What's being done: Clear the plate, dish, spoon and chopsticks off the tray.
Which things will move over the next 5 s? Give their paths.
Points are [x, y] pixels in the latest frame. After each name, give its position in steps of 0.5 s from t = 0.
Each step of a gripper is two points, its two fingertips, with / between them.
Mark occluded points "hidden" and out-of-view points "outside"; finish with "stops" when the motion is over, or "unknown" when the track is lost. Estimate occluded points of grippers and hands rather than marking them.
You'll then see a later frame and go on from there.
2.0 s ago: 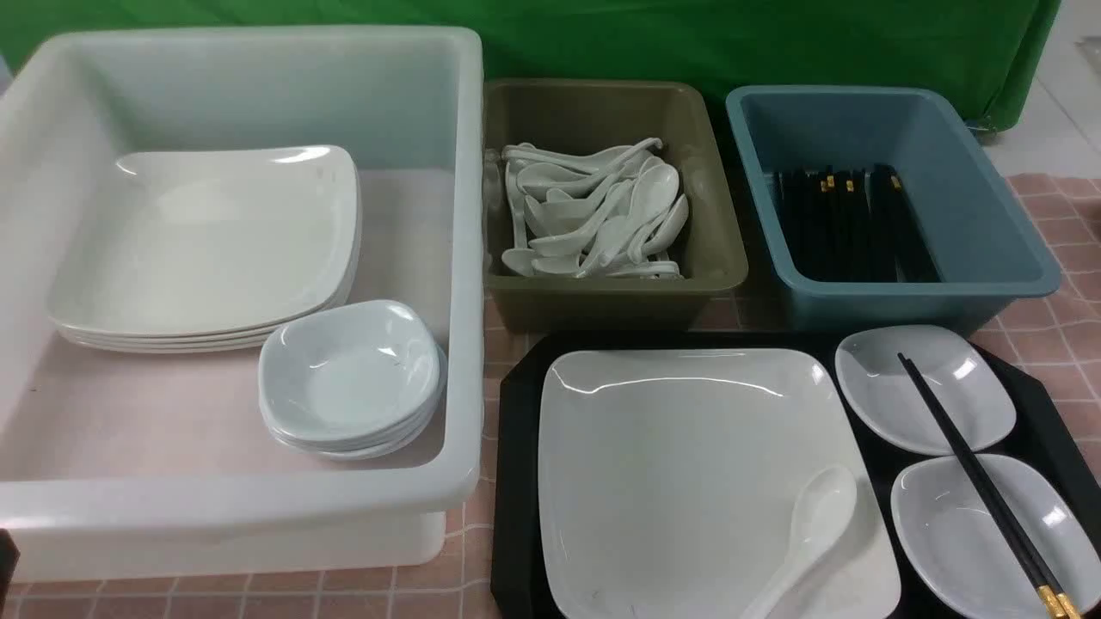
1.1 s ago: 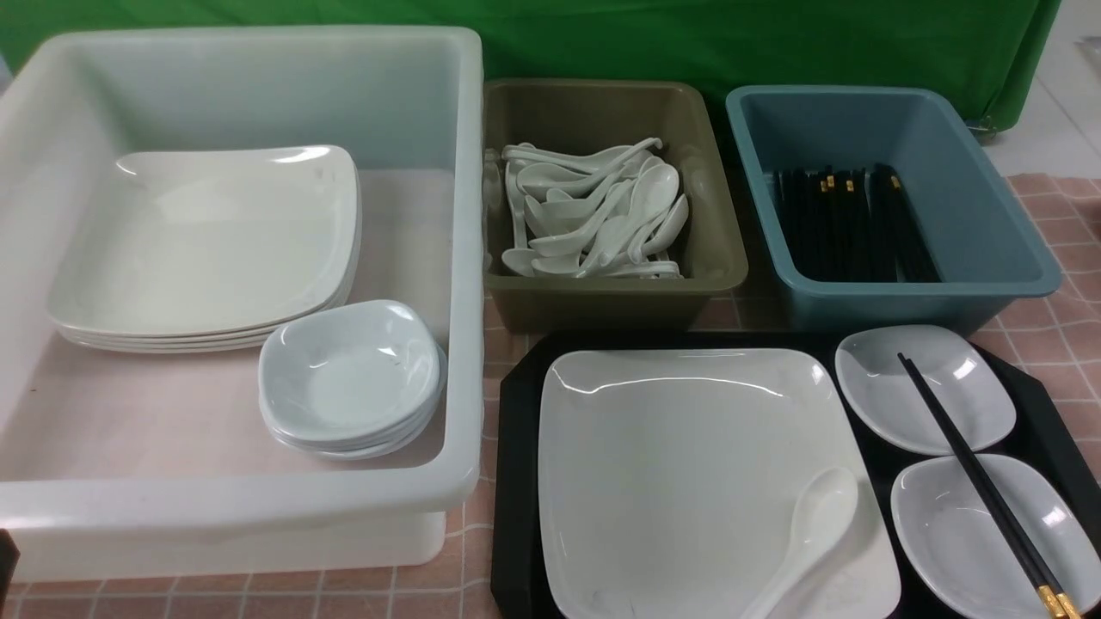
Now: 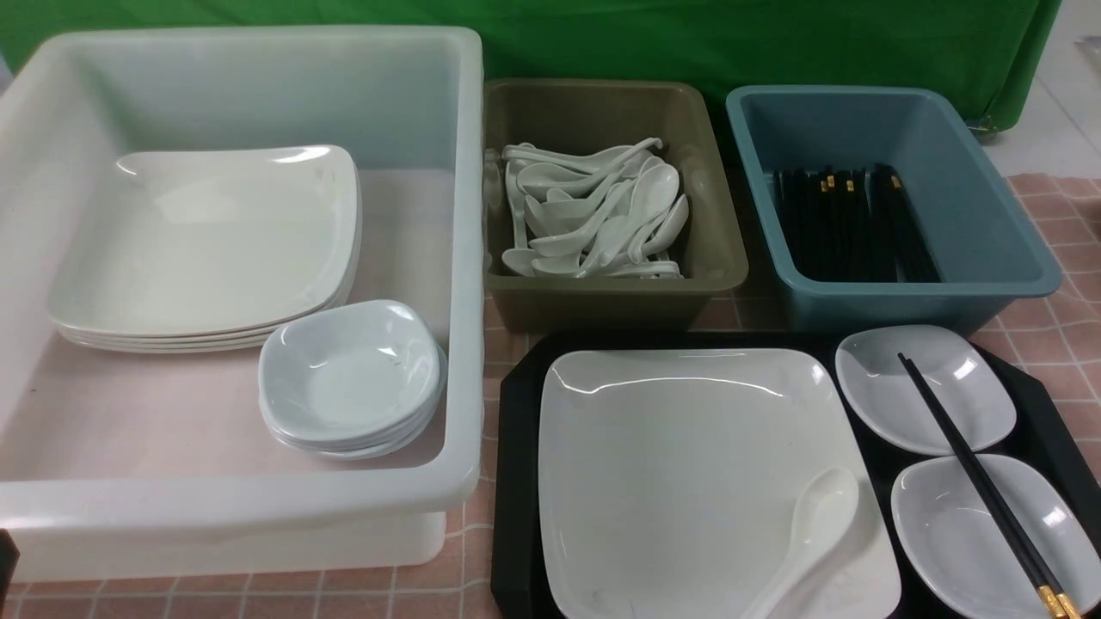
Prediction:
black chopsticks with gold ends: [991, 492] [991, 492] [991, 492] [991, 492] [992, 491] [998, 488] [1005, 485] [952, 305] [900, 125] [821, 201] [826, 211]
robot's right gripper: outside outside outside [1036, 485]/outside [984, 508]/[1055, 495] [955, 519]/[1017, 505] [997, 504]/[1019, 499] [1001, 83]/[1026, 81] [881, 90]/[900, 91] [843, 164]/[893, 165] [1032, 133]/[1036, 132]

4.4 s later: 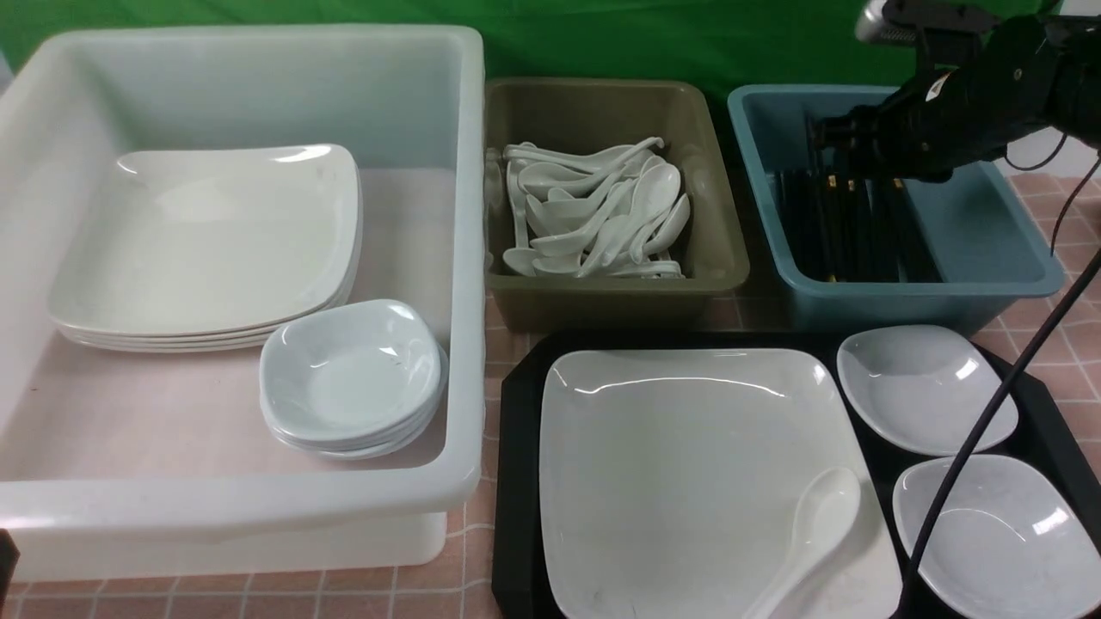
black chopsticks with gold ends: [821, 199] [825, 209] [829, 220] stops
white soup spoon: [809, 540] [809, 540] [809, 540] [809, 540] [809, 540] [816, 545] [825, 536] [802, 471] [730, 355] [658, 239] [630, 193]
robot's right gripper: [840, 159]/[883, 159] [991, 153]/[998, 152] [1093, 376]/[1099, 375] [871, 524]/[909, 507] [813, 464]/[866, 441] [817, 474]/[851, 457] [818, 461]/[830, 455] [816, 345]/[827, 341] [719, 29]/[731, 28] [656, 134]/[705, 130] [894, 78]/[899, 76]

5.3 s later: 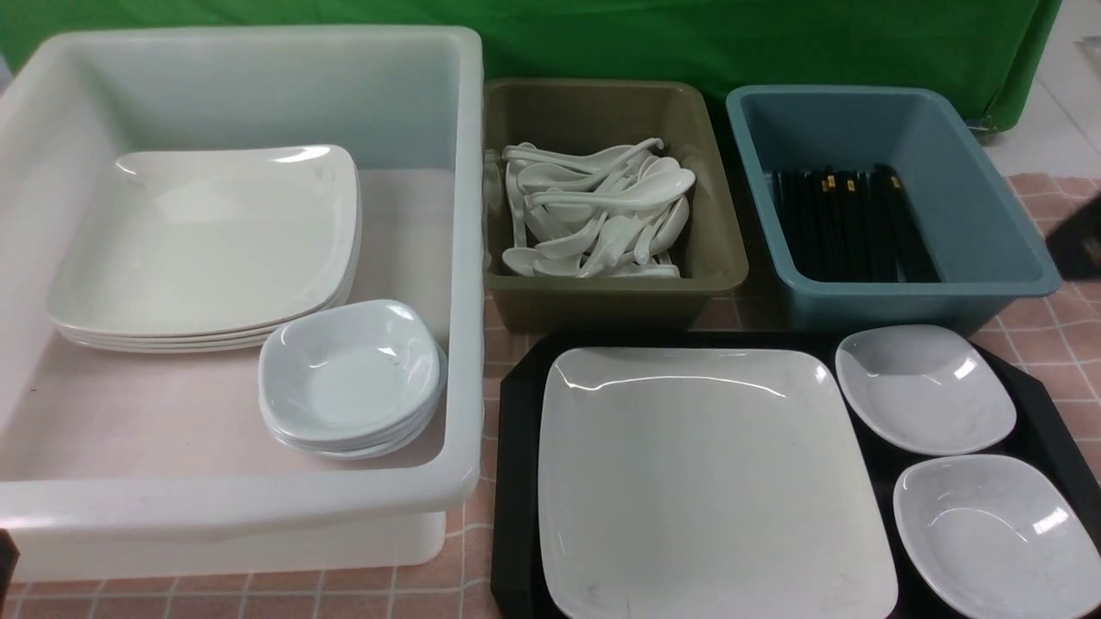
small white dish: [996, 538] [996, 538] [996, 538] [996, 538] [996, 538] [996, 538] [997, 538] [1011, 541] [935, 493] [610, 357] [324, 376]
robot's left gripper: outside/[2, 544] outside/[2, 544] [8, 543]/[14, 542] [31, 502]/[28, 498] [35, 301]/[38, 298] [225, 358]/[230, 357] [224, 359]/[229, 359] [224, 358]/[228, 357] [221, 350]/[226, 350] [91, 301]/[96, 300] [61, 299]/[67, 297]
robot's right gripper: [1063, 179]/[1069, 177] outside outside outside outside outside [929, 589]/[970, 558] [919, 559]/[942, 538] [947, 452]/[958, 444] [544, 280]/[551, 267] [319, 389]/[318, 375]

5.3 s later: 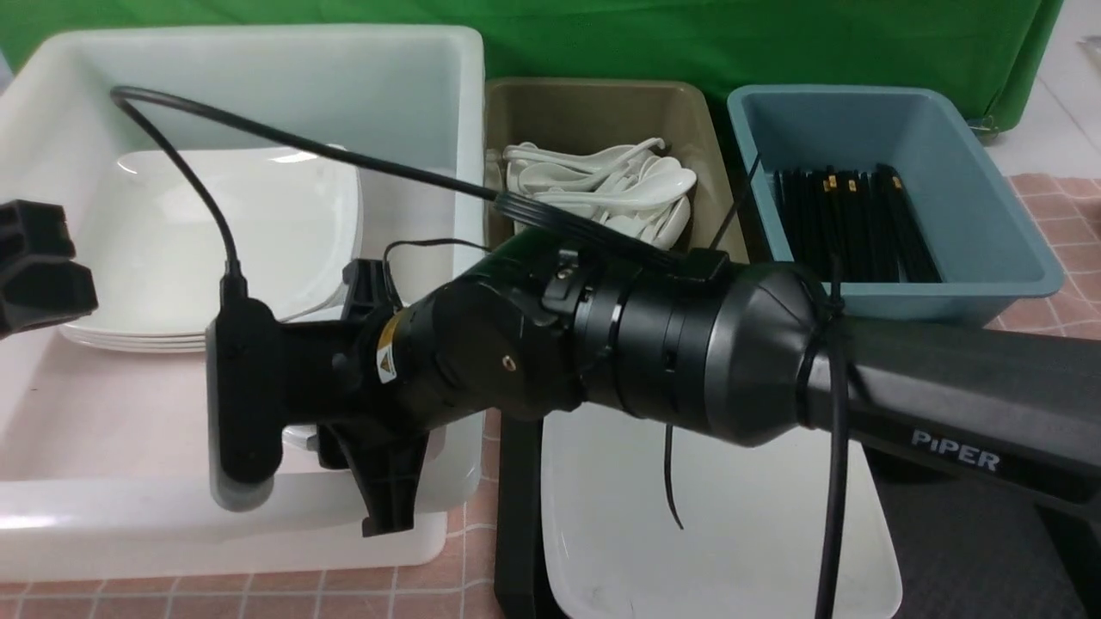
small white dish: hidden [926, 390] [926, 390] [926, 390] [929, 390] [893, 348] [441, 293] [322, 328] [346, 355] stops
robot's left gripper: [76, 292]/[81, 290] [76, 292]/[81, 290] [77, 294]/[82, 292] [94, 307]/[99, 306] [123, 334]/[128, 333] [127, 346]/[132, 345] [41, 281]/[47, 281] [56, 248]/[62, 247] [64, 254]/[70, 253] [275, 257]/[279, 255] outside
robot's right gripper: [323, 403]/[320, 360] [490, 309]/[498, 262] [1018, 264]/[1026, 260] [896, 449]/[947, 398] [888, 451]/[902, 411] [911, 338]/[917, 328] [463, 277]/[467, 264] [351, 341]/[357, 319] [430, 333]/[445, 287] [1072, 56]/[1077, 53] outside

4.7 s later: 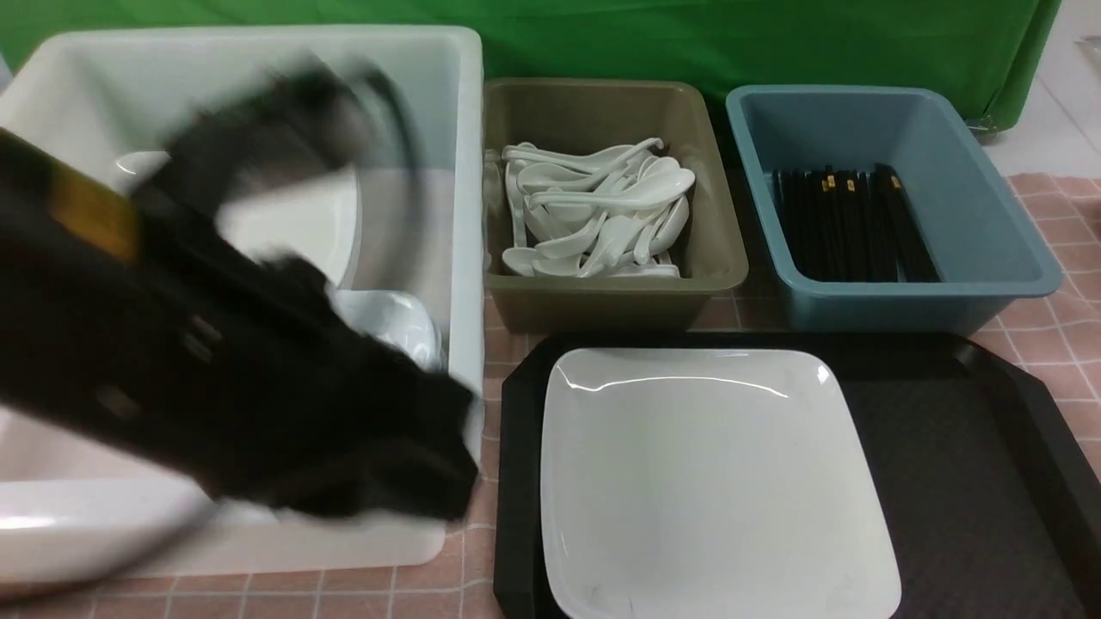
large white square plate: [712, 488] [712, 488] [712, 488] [712, 488] [712, 488] [712, 488] [715, 487] [727, 481] [740, 475] [749, 471] [755, 469]
robot's left gripper: [445, 478]/[451, 479] outside outside outside outside outside outside/[638, 605] outside/[625, 612] [607, 610]/[655, 582] [651, 607]/[698, 581] [631, 581]/[673, 552]

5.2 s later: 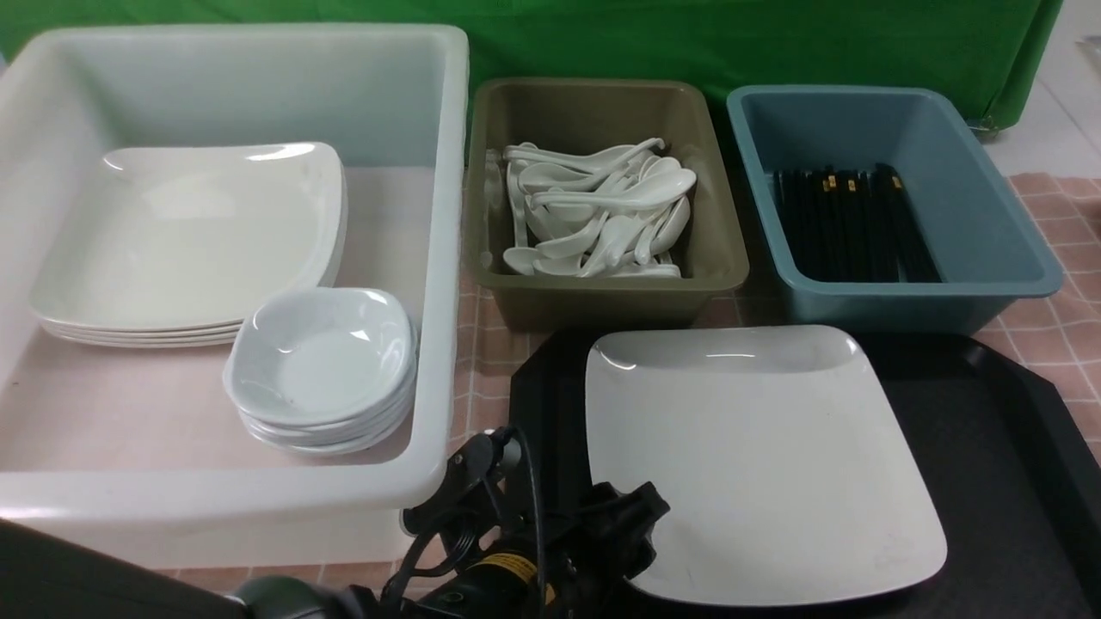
large white square plate: [757, 468] [793, 467] [816, 466] [821, 466] [821, 466] [821, 466] [821, 466] [834, 465] [889, 482] [865, 375] [619, 186]
black tray: [810, 492] [843, 489] [858, 488] stops
robot's left gripper: [613, 546]/[653, 516] [663, 540]/[676, 529] [686, 534]/[698, 525] [732, 556]/[737, 554] [662, 602]/[712, 593] [694, 617]/[752, 603] [698, 584]/[753, 563] [713, 573]/[744, 558] [755, 558]/[762, 556] [752, 436]/[757, 435] [254, 97]/[258, 94]

